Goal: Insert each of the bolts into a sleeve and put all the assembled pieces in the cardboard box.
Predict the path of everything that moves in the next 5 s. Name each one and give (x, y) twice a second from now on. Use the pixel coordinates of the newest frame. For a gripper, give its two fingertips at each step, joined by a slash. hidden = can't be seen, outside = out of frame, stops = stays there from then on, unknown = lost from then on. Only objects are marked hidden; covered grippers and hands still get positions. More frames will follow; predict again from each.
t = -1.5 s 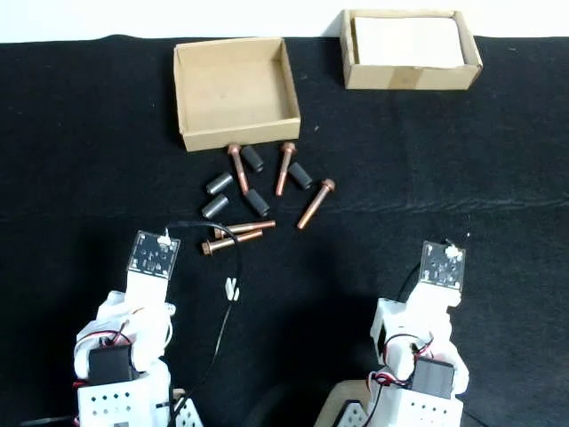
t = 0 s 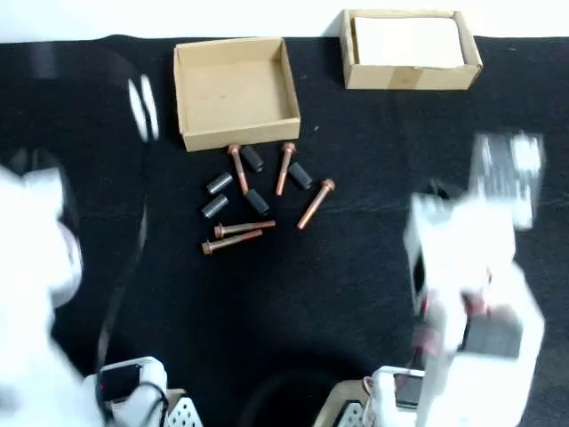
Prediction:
left gripper: (36, 153)/(55, 155) (80, 163)/(102, 161) (114, 183)/(137, 181) (121, 190)/(144, 188) (122, 192)/(145, 190) (121, 191)/(144, 189) (127, 192)/(150, 191) (138, 195)/(160, 194) (143, 196)/(164, 196) stops
right gripper: (434, 184)/(456, 188) (357, 136)/(380, 134) (299, 163)/(320, 149) (290, 177)/(309, 162) (293, 181)/(309, 169) (296, 171)/(311, 160) (331, 164)/(347, 156) (342, 212)/(358, 205) (340, 242)/(356, 235) stops

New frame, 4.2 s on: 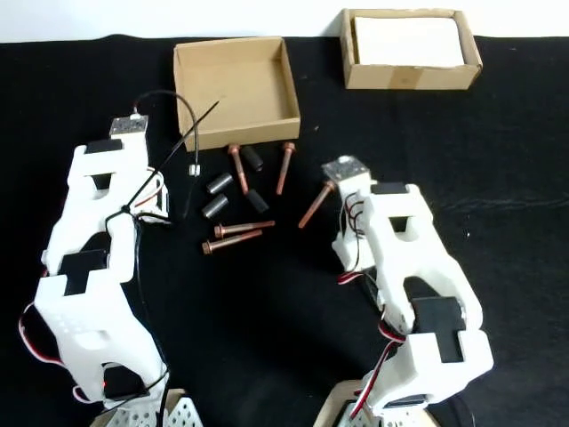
copper bolt: (317, 204) (317, 204) (317, 204) hidden hidden hidden hidden hidden hidden (293, 187) (293, 187)
left gripper: (143, 196)/(164, 196) (144, 196)/(165, 196) (166, 195)/(188, 197) (220, 192)/(244, 199) (275, 189)/(301, 201) (306, 185)/(329, 197) (302, 178)/(317, 186) (300, 172)/(310, 177) (288, 171)/(297, 176) (271, 189)/(280, 193) (213, 151)/(225, 156)
right gripper: (340, 244)/(356, 238) (339, 243)/(355, 236) (350, 247)/(366, 241) (377, 256)/(393, 253) (404, 266)/(420, 266) (420, 272)/(436, 274) (420, 274)/(436, 276) (420, 276)/(436, 278) (421, 273)/(437, 276) (423, 266)/(439, 270) (358, 211)/(376, 206)

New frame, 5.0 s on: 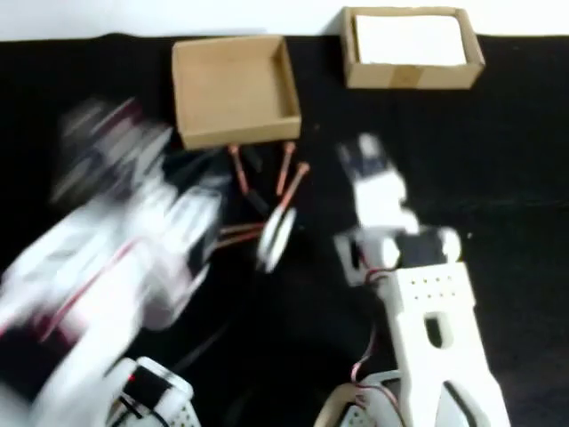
black sleeve: hidden (348, 166) (326, 203) (395, 211) (412, 216) (410, 222) (408, 228) (412, 225) (412, 228) (343, 222) (300, 246)
copper bolt: (293, 187) (293, 187) (293, 187) (293, 187) (293, 187) (293, 187) (293, 187) hidden (360, 96) (293, 114) (250, 174)
left gripper: (213, 151)/(225, 156) (189, 134)/(200, 135) (260, 112)/(271, 114) (278, 119)/(301, 127) (280, 136)/(304, 145) (284, 153)/(304, 161) (288, 171)/(303, 177) (308, 158)/(320, 164) (348, 104)/(360, 112) (275, 138)/(293, 147) (238, 184)/(257, 192)
right gripper: (358, 211)/(376, 206) (338, 180)/(363, 174) (315, 209)/(337, 204) (384, 213)/(406, 214) (400, 216)/(422, 220) (398, 222)/(420, 226) (396, 228)/(418, 233) (401, 226)/(423, 229) (400, 230)/(423, 230) (333, 227)/(354, 223) (290, 251)/(311, 246)

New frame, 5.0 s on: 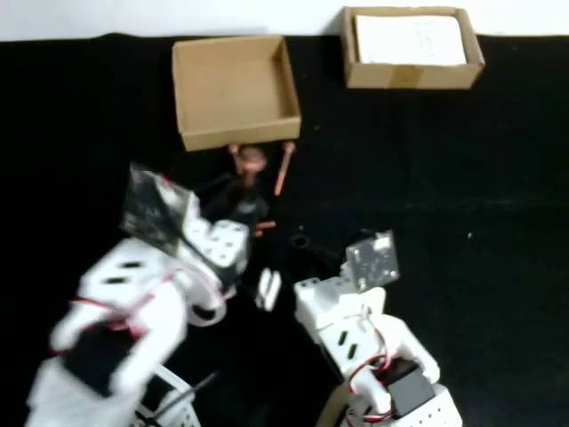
black sleeve: (300, 246) hidden hidden hidden hidden hidden hidden hidden hidden (320, 243) (314, 217)
copper bolt: (250, 174) (296, 173) (324, 172) (325, 172) (326, 172) (329, 176) (333, 180) (328, 184) (322, 199) (320, 220) (315, 209)
left gripper: (238, 184)/(257, 192) (285, 184)/(303, 189) (313, 183)/(330, 187) (314, 183)/(331, 186) (315, 183)/(332, 186) (318, 185)/(334, 189) (321, 187)/(337, 192) (318, 192)/(333, 197) (311, 204)/(329, 211) (296, 214)/(321, 226) (244, 221)/(277, 235)
right gripper: (290, 251)/(311, 246) (292, 249)/(313, 243) (294, 247)/(315, 242) (296, 246)/(317, 242) (298, 246)/(319, 241) (299, 246)/(321, 241) (300, 246)/(321, 241) (300, 246)/(321, 241) (305, 245)/(326, 242) (309, 245)/(330, 242) (303, 219)/(325, 216)

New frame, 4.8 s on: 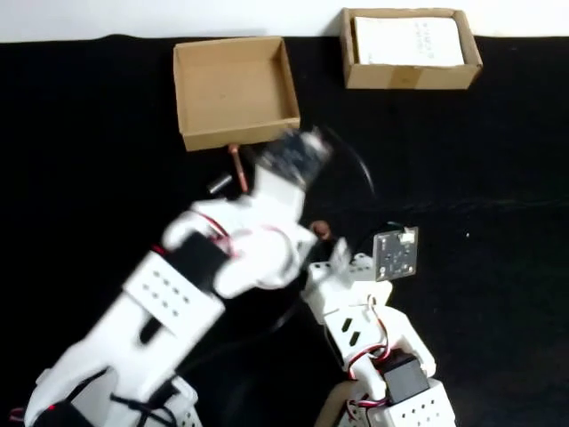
black sleeve: (319, 243) (306, 177) (293, 112) (260, 85) hidden hidden hidden hidden (270, 101) stops
copper bolt: (320, 235) (308, 171) (295, 107) (260, 79) hidden hidden hidden hidden (270, 100) stops
left gripper: (277, 215)/(313, 233) (193, 230)/(223, 239) (108, 245)/(132, 245) (120, 255)/(143, 254) (120, 255)/(143, 254) (113, 261)/(136, 258) (113, 255)/(136, 254) (114, 249)/(135, 249) stops
right gripper: (309, 246)/(330, 243) (294, 178)/(317, 176) (280, 109)/(304, 109) (249, 85)/(270, 83) (248, 85)/(277, 85) (259, 101)/(284, 96) (255, 142)/(277, 135) (250, 183)/(269, 173) (271, 203)/(288, 194) (328, 193)/(345, 187) (386, 183)/(403, 180)

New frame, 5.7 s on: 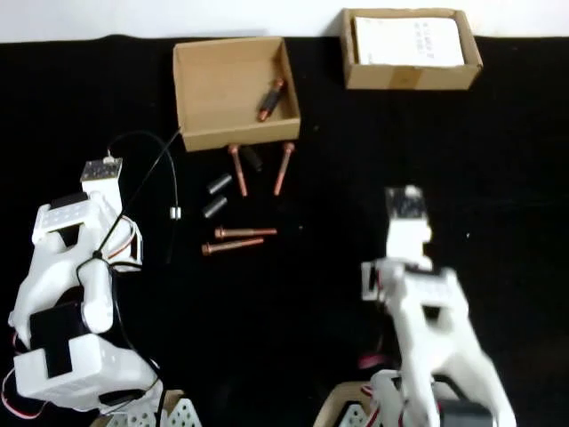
left gripper: (116, 246)/(137, 246) (116, 246)/(137, 247) (142, 211)/(165, 214) (236, 160)/(262, 166) (252, 159)/(279, 166) (269, 158)/(296, 165) (273, 168)/(293, 174) (274, 177)/(289, 181) (274, 177)/(286, 181) (272, 164)/(283, 169) (259, 145)/(271, 151)
right gripper: (390, 260)/(407, 259) (389, 265)/(406, 264) (389, 265)/(406, 264) (389, 265)/(406, 264) (390, 265)/(407, 264) (390, 265)/(407, 264) (390, 265)/(407, 264) (390, 265)/(407, 264) (390, 265)/(407, 264) (393, 256)/(410, 256) (398, 235)/(419, 236)

